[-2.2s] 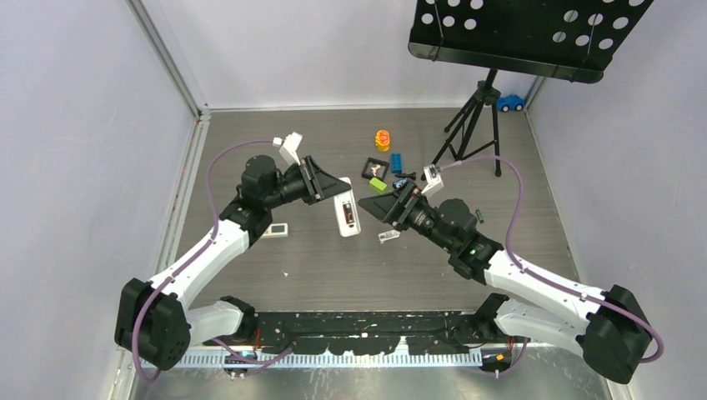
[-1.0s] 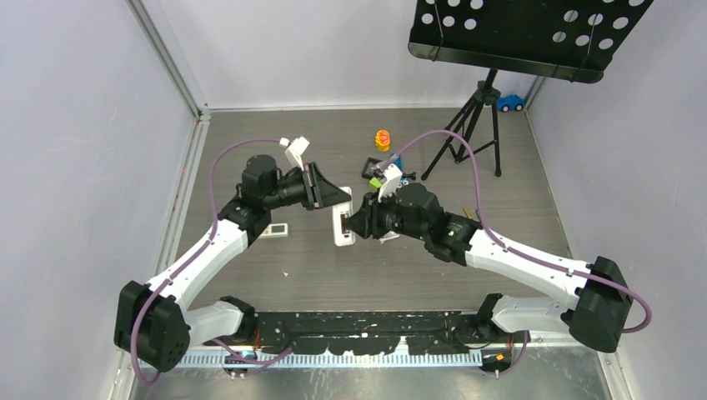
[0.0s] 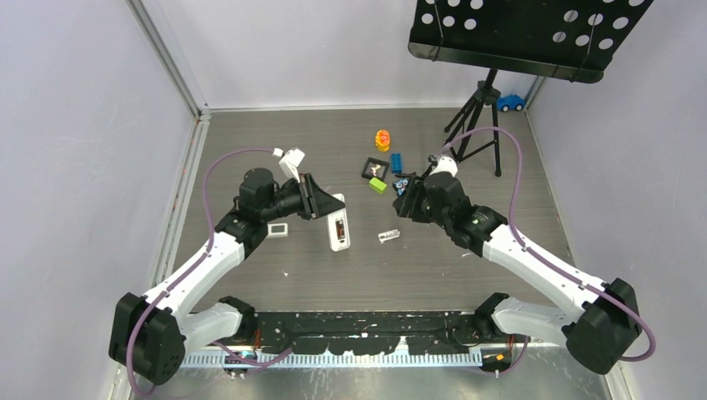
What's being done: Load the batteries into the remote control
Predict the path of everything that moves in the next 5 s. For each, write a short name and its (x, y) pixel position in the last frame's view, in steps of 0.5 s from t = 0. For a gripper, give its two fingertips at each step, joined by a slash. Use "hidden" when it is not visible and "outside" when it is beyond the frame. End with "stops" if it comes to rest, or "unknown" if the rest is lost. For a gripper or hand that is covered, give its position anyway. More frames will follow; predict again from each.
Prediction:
white remote control: (338, 222) (342, 222) (344, 222) (344, 222) (345, 217) (357, 216) (361, 218) (362, 208) (363, 198) (363, 188) (361, 178)
orange and black battery: hidden hidden (425, 218) (422, 217) hidden (376, 221) (363, 218) (363, 209) (365, 200) (365, 190) (364, 180)
robot's left gripper: (340, 203)/(343, 203) (344, 201)/(346, 202) (346, 201)/(348, 203) (346, 201)/(348, 203) (341, 196)/(344, 196) (357, 198)/(359, 196) (361, 200)/(363, 197) (361, 199)/(363, 197) (362, 193)/(363, 190) (357, 167)/(356, 163) (358, 161)/(356, 156)
robot's right gripper: (395, 204)/(411, 206) (414, 223)/(433, 219) (419, 217)/(437, 212) (420, 214)/(422, 214) (408, 213)/(411, 213) (375, 218)/(377, 217) (360, 226)/(363, 225) (355, 226)/(367, 224) (357, 214)/(370, 213) (382, 190)/(398, 197) (368, 182)/(377, 192)

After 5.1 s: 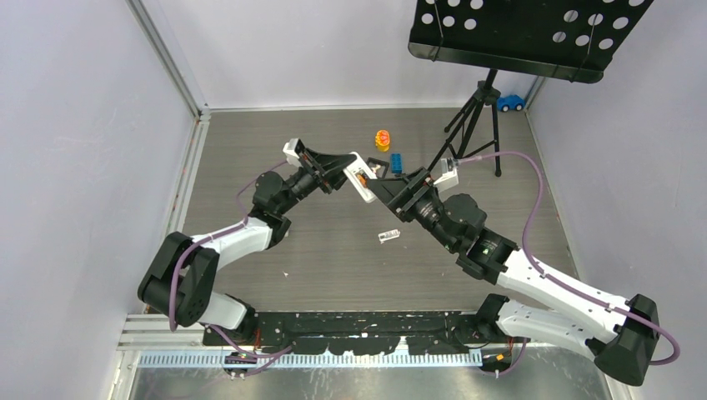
white remote control: (361, 177) (361, 177) (362, 178) (362, 180) (361, 187) (358, 188) (355, 191) (350, 194) (345, 200) (352, 215) (349, 226)
orange and black battery: (363, 179) (363, 178) (363, 179) (362, 183) (362, 192) (360, 194) (357, 196) (355, 198) hidden hidden hidden
robot's left gripper: (358, 161)/(356, 156) (359, 162)/(357, 157) (358, 161)/(356, 156) (357, 161)/(357, 158) (358, 166)/(358, 164) (356, 168)/(357, 165) (354, 170)/(355, 168) (347, 176)/(349, 174) (343, 185)/(346, 183) (345, 207)/(347, 206) (347, 216)/(348, 214)
robot's right gripper: (368, 181)/(377, 191) (364, 184)/(371, 191) (366, 183)/(369, 188) (367, 184)/(375, 197) (368, 191)/(377, 200) (364, 195)/(368, 197) (359, 198)/(371, 201) (345, 208)/(367, 199) (340, 218)/(356, 207) (358, 240)/(368, 222) (359, 245)/(368, 227)

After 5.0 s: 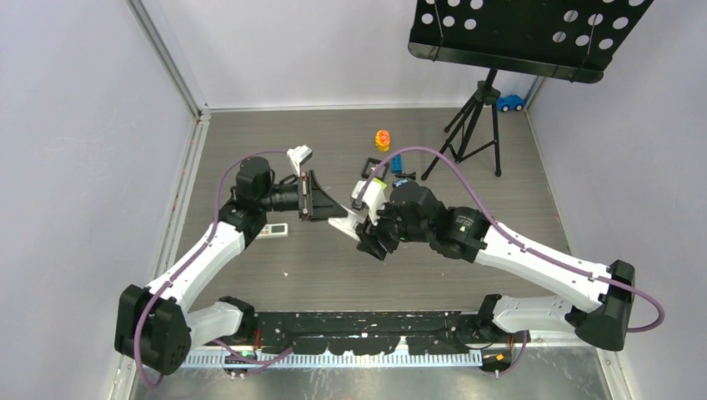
white remote control: (349, 225) (349, 229) (350, 230) (339, 236) (341, 232) (343, 235) (350, 243) (357, 248) stops
white battery cover: hidden hidden (389, 235) (389, 235) (389, 235) (389, 235) (389, 237) (390, 237) (398, 231) (389, 228) (359, 234)
orange and black battery: hidden hidden (358, 232) (348, 238) (349, 233) (352, 235) (359, 244) (366, 248) stops
robot's left gripper: (347, 215)/(348, 213) (349, 222)/(350, 221) (345, 221)/(347, 220) (332, 229)/(336, 227) (332, 228)/(335, 227) (334, 228)/(337, 226) (341, 236)/(344, 234) (351, 240)/(355, 238) (338, 250)/(354, 240) (323, 246)/(347, 236) (353, 230)/(368, 224)
robot's right gripper: (359, 245)/(368, 226) (359, 248)/(367, 230) (362, 243)/(378, 222) (390, 222)/(406, 225) (387, 228)/(403, 237) (390, 228)/(403, 240) (392, 230)/(400, 239) (397, 231)/(402, 237) (410, 223)/(415, 230) (402, 221)/(407, 228) (384, 220)/(386, 224)

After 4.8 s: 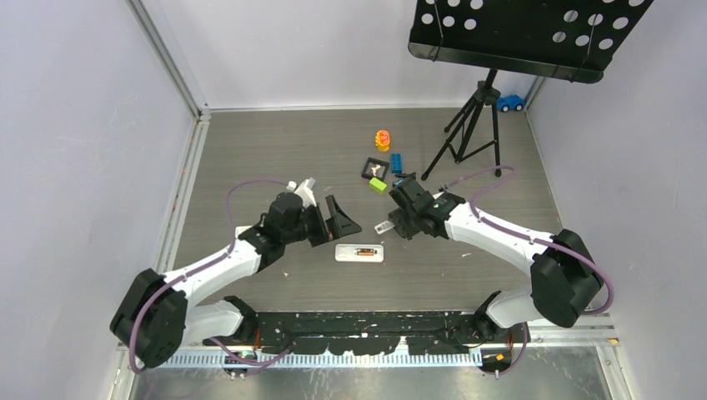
white battery cover: (384, 227) (357, 234) hidden (282, 243) (282, 243) (282, 243) (287, 240) (313, 229) (350, 215) (360, 209) (356, 217)
robot's left gripper: (340, 235)/(360, 227) (355, 231)/(368, 225) (310, 230)/(335, 224) (278, 236)/(299, 229) (285, 239)/(292, 236) (288, 236)/(292, 235) (292, 234)/(292, 234) (326, 221)/(326, 221) (357, 207)/(357, 207) (363, 200)/(363, 200) (361, 202)/(362, 202)
robot's right gripper: (391, 220)/(395, 227) (382, 220)/(384, 224) (373, 218)/(382, 224) (370, 220)/(378, 225) (374, 223)/(380, 227) (377, 225)/(382, 229) (377, 225)/(382, 228) (362, 219)/(381, 223) (356, 227)/(366, 215) (353, 220)/(362, 207) (351, 211)/(354, 205)

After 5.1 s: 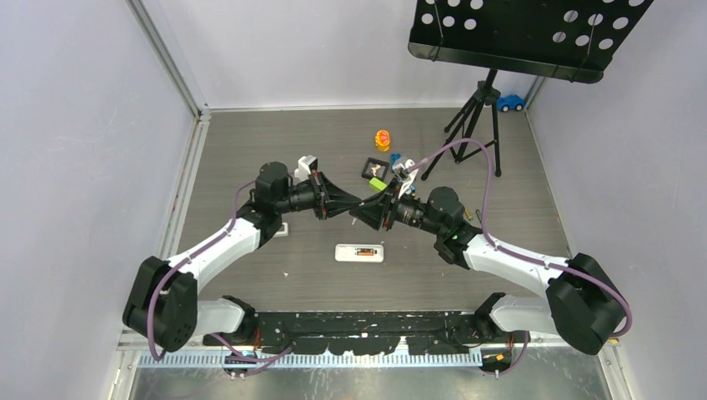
white battery cover: (356, 218) (356, 219) (359, 205) (361, 199) (360, 204) (363, 213) (369, 228) (372, 238) (372, 236) (373, 242) (370, 245)
robot's left gripper: (361, 202)/(361, 201) (357, 203)/(360, 190) (341, 206)/(352, 192) (346, 209)/(362, 212) (350, 206)/(360, 209) (358, 215)/(358, 215) (367, 235)/(367, 236) (369, 243)/(369, 244) (368, 243)/(371, 246) (339, 225)/(358, 228) (320, 248)/(336, 248)
robot's right gripper: (350, 210)/(354, 205) (350, 212)/(353, 208) (357, 192)/(362, 193) (360, 196)/(365, 202) (354, 199)/(359, 206) (357, 195)/(371, 210) (375, 228)/(385, 223) (375, 239)/(378, 236) (376, 240)/(377, 240) (380, 238)/(382, 239) (377, 247)/(378, 247)

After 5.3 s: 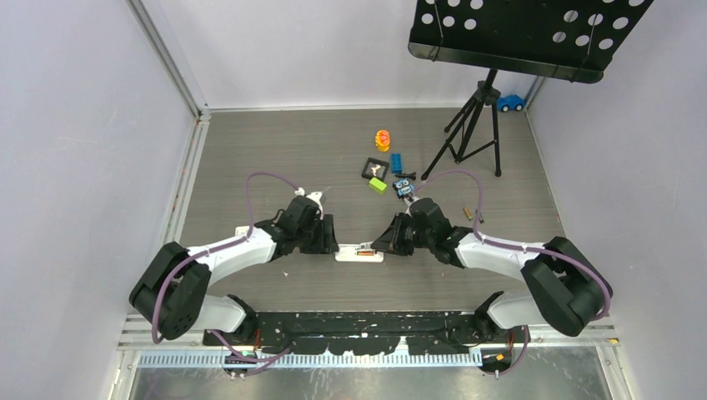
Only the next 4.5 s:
robot's left gripper: (324, 247)/(338, 248) (328, 248)/(341, 248) (332, 248)/(343, 248) (335, 248)/(343, 248) stops

